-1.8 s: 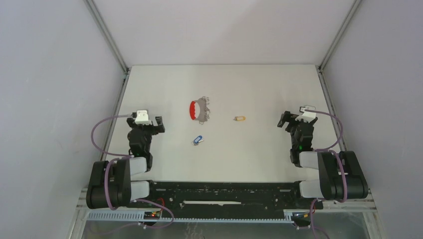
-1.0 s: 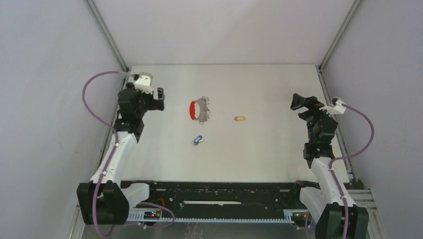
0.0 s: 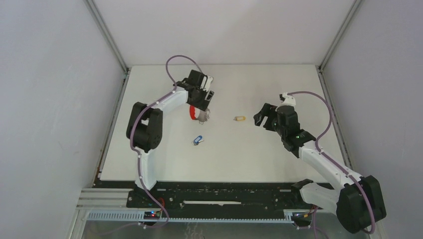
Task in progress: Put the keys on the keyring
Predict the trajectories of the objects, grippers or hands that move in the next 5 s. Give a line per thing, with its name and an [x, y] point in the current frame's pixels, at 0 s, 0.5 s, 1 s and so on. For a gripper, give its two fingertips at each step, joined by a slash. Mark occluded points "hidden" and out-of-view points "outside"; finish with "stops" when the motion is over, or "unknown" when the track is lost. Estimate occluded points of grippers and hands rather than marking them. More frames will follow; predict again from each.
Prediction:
metal keyring holder with red handle: [200, 110] [200, 110] [200, 110] [196, 123] [195, 127] [194, 128] [194, 128] [195, 128] stops
robot's left gripper: [194, 104]/[206, 109] [201, 109]/[210, 113] [202, 112]/[207, 113] [202, 125]/[202, 125] [193, 128]/[199, 135] [201, 112]/[207, 118] [205, 114]/[209, 119] [206, 115]/[209, 119] [208, 118]/[208, 118] [210, 119]/[210, 119] [213, 119]/[213, 119]
robot's right gripper: [255, 117]/[269, 120] [252, 114]/[265, 117] [251, 114]/[262, 116] [250, 113]/[258, 114] [247, 111]/[255, 112] [247, 112]/[255, 114] [246, 113]/[253, 114] [247, 113]/[253, 114] [248, 114]/[250, 114] [249, 114]/[249, 114] [242, 114]/[243, 115]

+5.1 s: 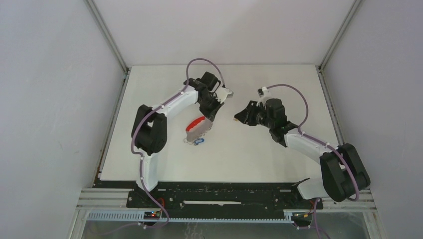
metal keyring holder with red handle: [198, 129] [204, 133] [211, 133] [211, 141] [212, 149] [211, 149] [210, 151] [211, 153] [211, 153] [212, 154] [206, 156]
key with blue tag: [199, 141] [200, 142] [204, 153] stops
robot's left gripper: [213, 120]/[213, 120] [209, 126]/[209, 126] [210, 124]/[210, 124] [209, 126]/[209, 126] [208, 140]/[208, 140] [209, 142]/[209, 142] [208, 142]/[208, 142] [206, 135]/[204, 149] [208, 136]/[207, 145] [206, 143]/[206, 148] [207, 144]/[207, 144]
robot's right gripper: [235, 116]/[238, 116] [223, 121]/[225, 116] [218, 125]/[220, 119] [218, 135]/[220, 127] [215, 142]/[216, 131] [211, 142]/[211, 137] [209, 140]/[209, 140] [210, 142]/[210, 142] [209, 144]/[209, 144] [208, 142]/[208, 142] [206, 143]/[206, 143]

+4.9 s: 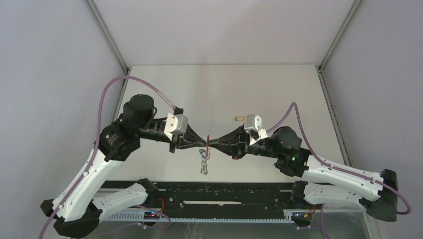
metal keyring holder with red handle: [206, 156] [207, 153] [208, 151] [205, 158] [205, 162] [205, 165] [203, 169] [204, 163] [212, 156] [207, 166] [205, 167]
robot's left gripper: [207, 144]/[207, 144] [206, 142]/[206, 145] [205, 145]/[205, 145] [201, 150]/[201, 150] [202, 151]/[202, 151] [201, 155]/[201, 155] [203, 154]/[203, 154] [205, 146]/[204, 152] [203, 148]/[202, 156] [204, 151]/[203, 158] [204, 155]/[203, 159]
robot's right gripper: [206, 143]/[206, 143] [206, 143]/[206, 143] [206, 146]/[206, 144] [219, 153]/[218, 142] [213, 160]/[213, 147] [208, 162]/[209, 151] [201, 159]/[202, 151] [203, 150]/[203, 150] [211, 147]/[211, 147] [208, 152]/[208, 152] [205, 155]/[205, 155]

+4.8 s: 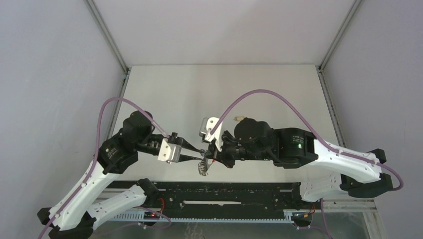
metal keyring holder with red handle: [206, 166] [204, 168] [202, 169] [205, 171] [206, 177] [201, 171] [198, 176] [205, 174] [204, 171] stops
robot's left gripper: [205, 154]/[203, 158] [203, 157]/[202, 159] [204, 155]/[203, 161] [204, 158]/[204, 158] [200, 163]/[200, 163] [201, 163]/[201, 163] [202, 168]/[202, 168] [203, 169]/[203, 169] [206, 162]/[206, 162] stops
robot's right gripper: [206, 154]/[206, 154] [206, 156]/[206, 156] [204, 156]/[204, 156] [202, 157]/[203, 156] [222, 159]/[224, 146] [211, 157]/[213, 142] [229, 111]/[238, 109] [231, 120]/[239, 115] [234, 124]/[238, 119] [236, 122]/[237, 120] [236, 118]/[236, 118]

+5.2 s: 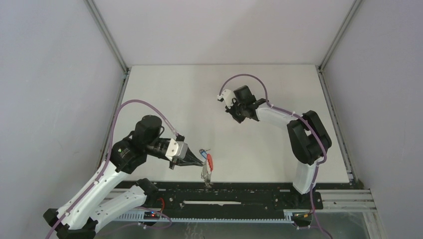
key with yellow tag: hidden hidden hidden hidden hidden hidden [226, 138] [227, 149] [229, 156] hidden hidden
robot's right gripper: [235, 117]/[235, 117] [233, 120]/[236, 116] [234, 118]/[236, 116] [235, 121]/[237, 118] [236, 119]/[236, 119] [233, 118]/[233, 118] [223, 139]/[223, 139] [223, 152]/[223, 152] [227, 155]/[227, 155] stops

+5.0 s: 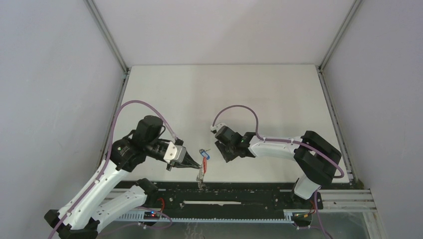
key with yellow tag: hidden hidden [229, 156] [225, 160] [219, 165] [216, 167] [212, 169] stops
robot's right gripper: [225, 158]/[229, 155] [228, 156]/[228, 156] [229, 153]/[229, 153] [223, 160]/[223, 160] [220, 165]/[220, 165] [215, 163]/[215, 163] [213, 168]/[213, 168] stops

